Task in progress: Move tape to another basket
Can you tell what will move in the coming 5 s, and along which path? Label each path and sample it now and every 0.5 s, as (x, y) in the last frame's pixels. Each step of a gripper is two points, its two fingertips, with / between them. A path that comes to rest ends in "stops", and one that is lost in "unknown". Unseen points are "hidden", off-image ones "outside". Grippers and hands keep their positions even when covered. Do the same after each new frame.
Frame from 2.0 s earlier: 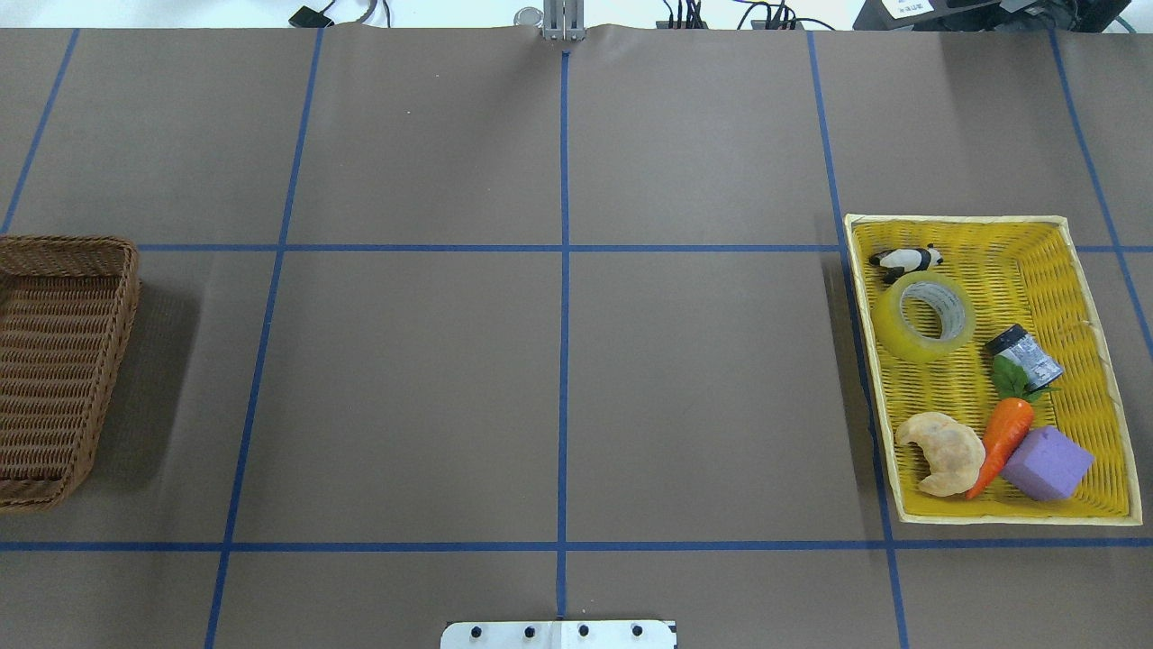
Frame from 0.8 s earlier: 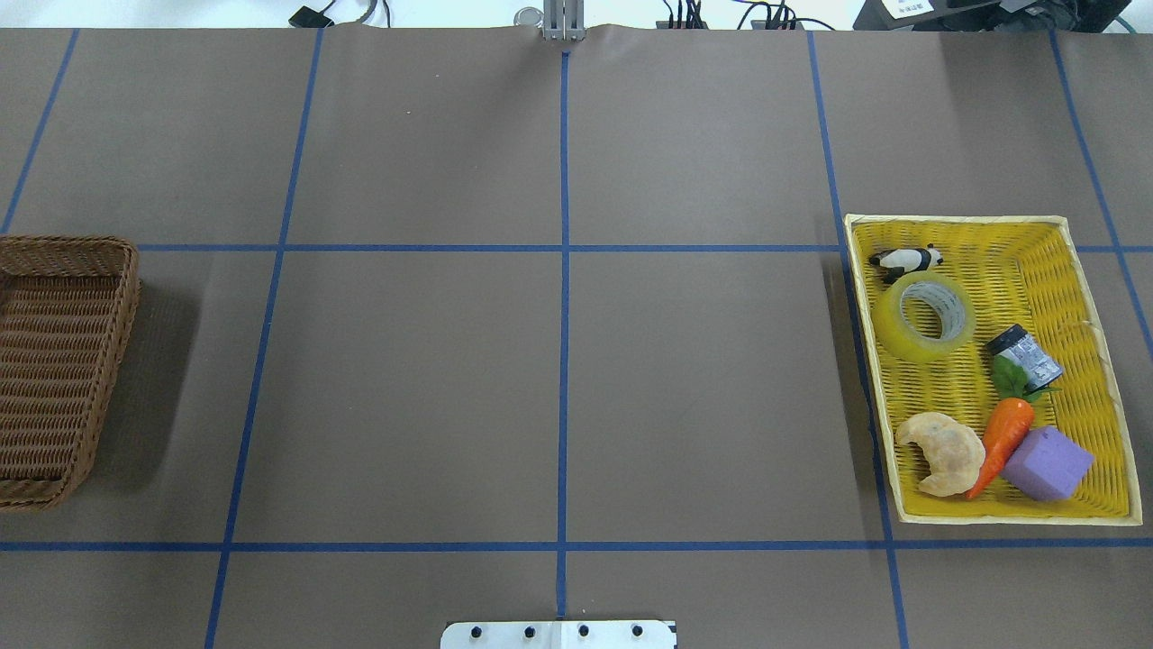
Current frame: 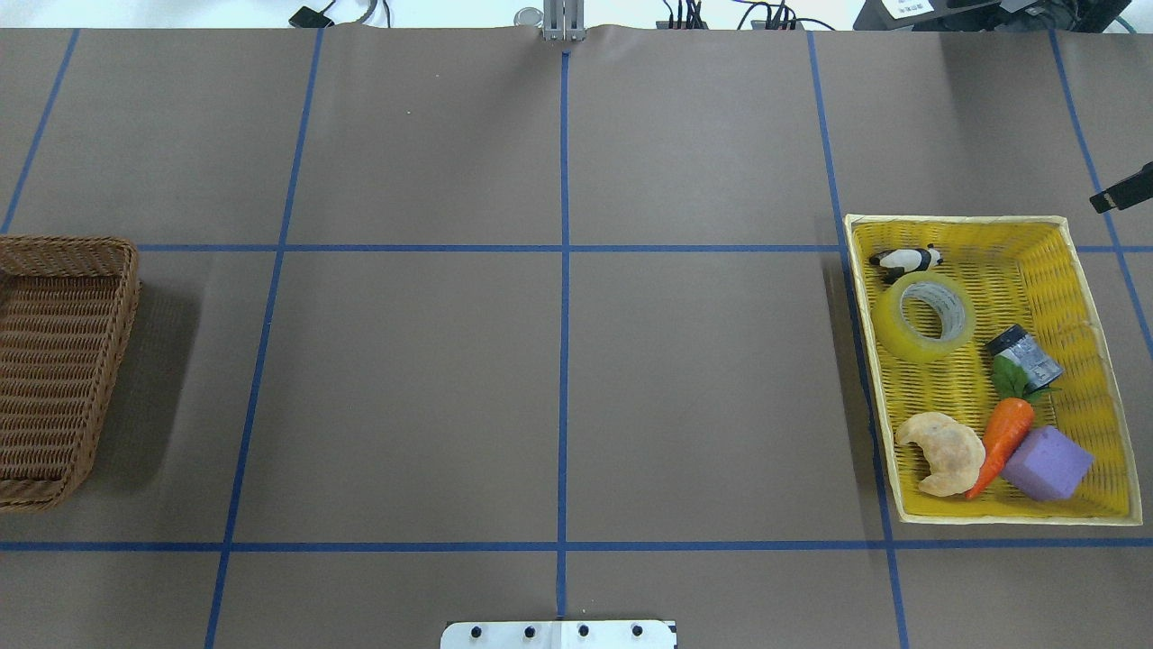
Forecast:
yellow tape roll: (924, 315) (924, 315) (924, 315) (924, 315) (923, 315) (922, 315) (932, 287) (942, 258) (910, 232) (823, 211) (737, 190)
robot's left gripper: outside outside outside outside outside outside outside outside outside outside outside/(5, 99)
robot's right gripper: (1098, 206)/outside (1008, 249)/(1055, 217) (967, 287)/(1011, 254) (949, 306)/(991, 272) (941, 316)/(983, 282) (937, 311)/(961, 290) (951, 296)/(961, 288) (974, 254)/(984, 246) (952, 207)/(963, 200) (872, 175)/(885, 170) (777, 174)/(791, 171)

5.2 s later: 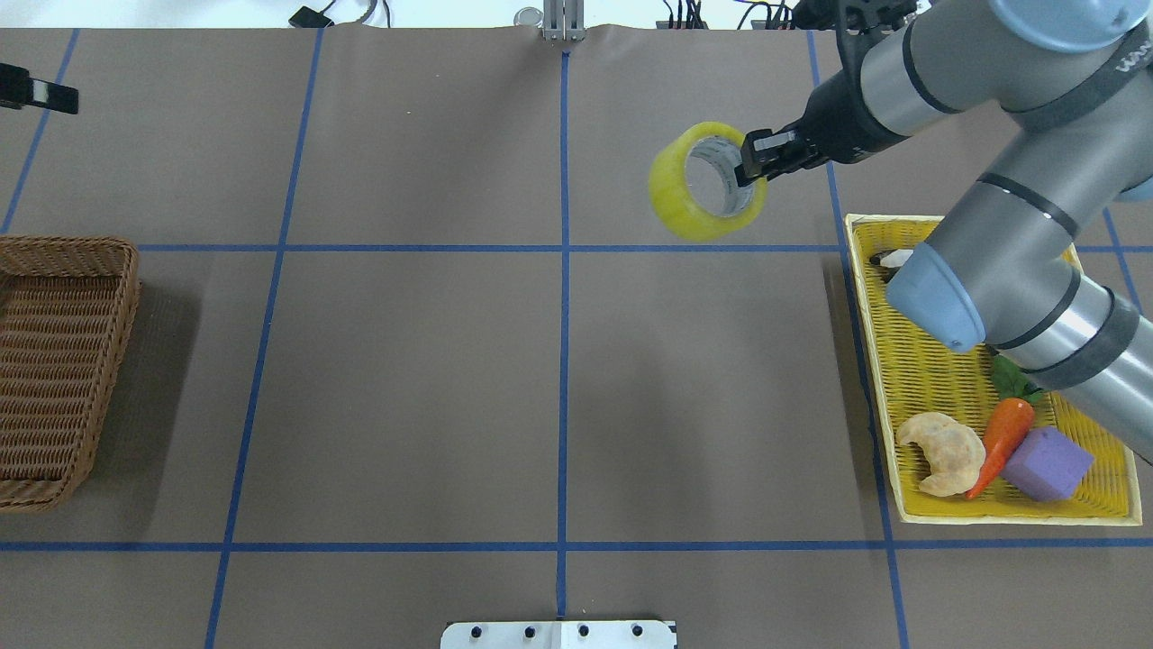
yellow tape roll: (706, 182) (591, 200) (496, 221) (449, 247) (425, 262) (416, 270) (410, 274) (409, 273) (407, 270) (404, 271) (387, 269)
robot's left gripper: (25, 98)/(76, 102) (210, 148)/(256, 143) (306, 192)/(352, 191) (345, 233)/(390, 238) (350, 237)/(394, 242) (350, 237)/(395, 242) (351, 239)/(396, 244) (360, 245)/(399, 250) stops
robot's right gripper: (738, 180)/(753, 177) (618, 200)/(635, 199) (526, 223)/(543, 222) (487, 246)/(505, 244) (465, 259)/(483, 257) (454, 271)/(473, 269) (452, 271)/(470, 268) (446, 266)/(467, 264) (429, 246)/(495, 245) (439, 257)/(519, 254) (487, 264)/(563, 261)

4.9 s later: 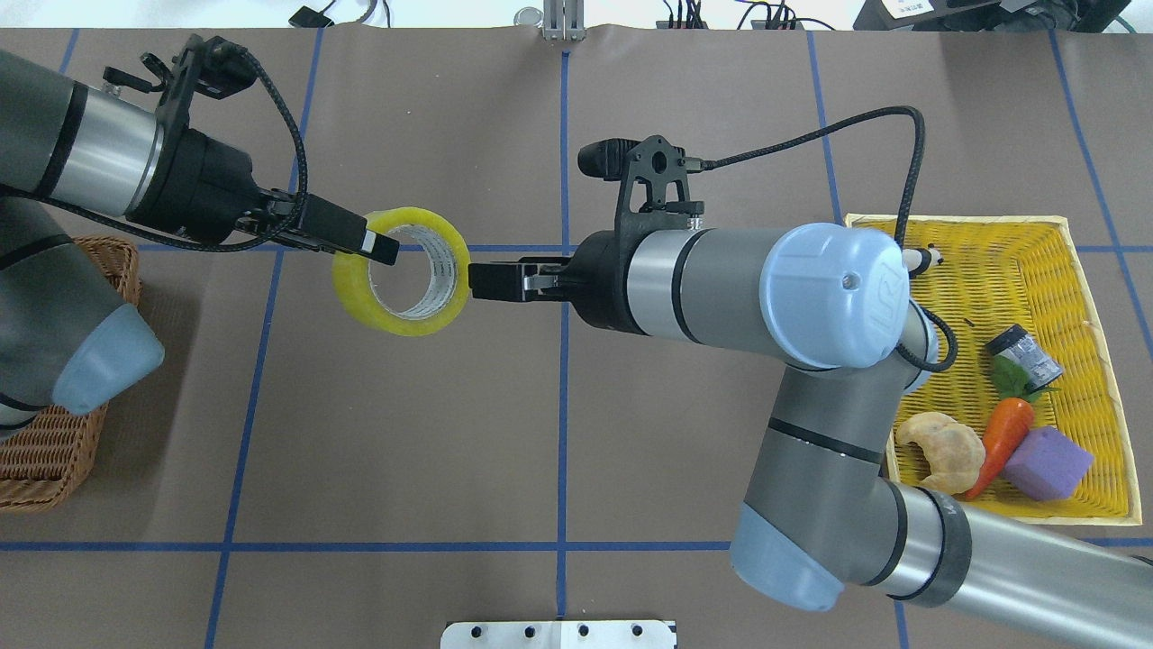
yellow tape roll: (402, 272) (329, 257) (257, 242) (184, 227) (78, 280) (20, 340) (16, 343) (30, 331) (39, 320) (29, 337) (35, 325)
robot's left gripper: (368, 249)/(394, 252) (347, 242)/(375, 243) (284, 232)/(310, 231) (156, 214)/(181, 214) (30, 260)/(58, 266) outside/(3, 329) outside/(2, 334) outside/(16, 321) outside/(12, 310) outside outside
robot's right gripper: (473, 274)/(550, 270) (604, 190)/(672, 196) (748, 128)/(816, 129) (838, 131)/(906, 123) (908, 146)/(977, 136) (1053, 170)/(1124, 154) outside outside outside outside outside

